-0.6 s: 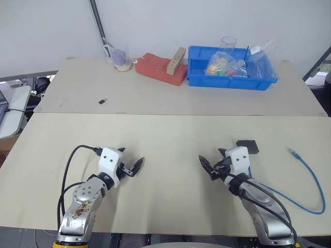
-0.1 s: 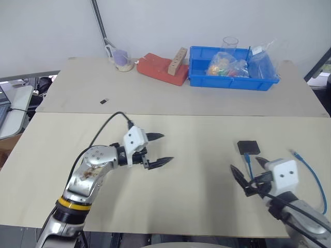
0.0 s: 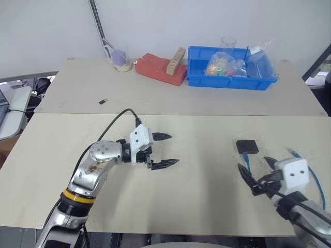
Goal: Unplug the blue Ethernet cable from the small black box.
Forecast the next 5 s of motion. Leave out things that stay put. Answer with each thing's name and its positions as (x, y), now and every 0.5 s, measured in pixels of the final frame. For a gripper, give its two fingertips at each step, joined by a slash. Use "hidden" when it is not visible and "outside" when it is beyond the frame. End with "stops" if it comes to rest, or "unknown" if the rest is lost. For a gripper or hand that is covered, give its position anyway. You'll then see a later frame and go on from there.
small black box: (247, 147) (234, 134) (221, 121) (194, 113) (168, 116) (166, 118) (167, 124) (167, 126) stops
blue Ethernet cable: (291, 184) (283, 170) (275, 157) (254, 139) (231, 127) (230, 128) (229, 131) (230, 134) (231, 135) stops
left gripper: (172, 137)/(179, 160) (170, 127)/(179, 150) (169, 117)/(179, 140) (162, 104)/(173, 121) (163, 107)/(171, 119) (165, 113)/(169, 117) (167, 119)/(171, 124) (167, 122)/(171, 127) stops
right gripper: (237, 164)/(263, 157) (229, 149)/(246, 143) (221, 134)/(229, 129) (201, 121)/(202, 117) (179, 120)/(178, 115) (177, 125)/(176, 115) (181, 139)/(178, 119) (178, 135)/(178, 125) (178, 135)/(178, 127) stops

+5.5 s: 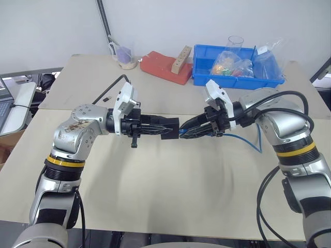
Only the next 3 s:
small black box: (170, 129) (170, 129) (157, 136) (134, 134) (111, 125) (107, 123) (111, 126)
blue Ethernet cable: (233, 136) (233, 136) (238, 139) (245, 142) (252, 144) stops
left gripper: (169, 125)/(173, 130) (169, 125)/(173, 131) (157, 132)/(160, 137) (135, 130)/(138, 134) (112, 120)/(115, 124) (105, 122)/(113, 126) (102, 130)/(121, 135)
right gripper: (179, 136)/(179, 129) (179, 136)/(179, 131) (189, 139)/(189, 136) (188, 140)/(191, 130) (175, 138)/(182, 116) (175, 136)/(185, 114) (180, 136)/(191, 117)

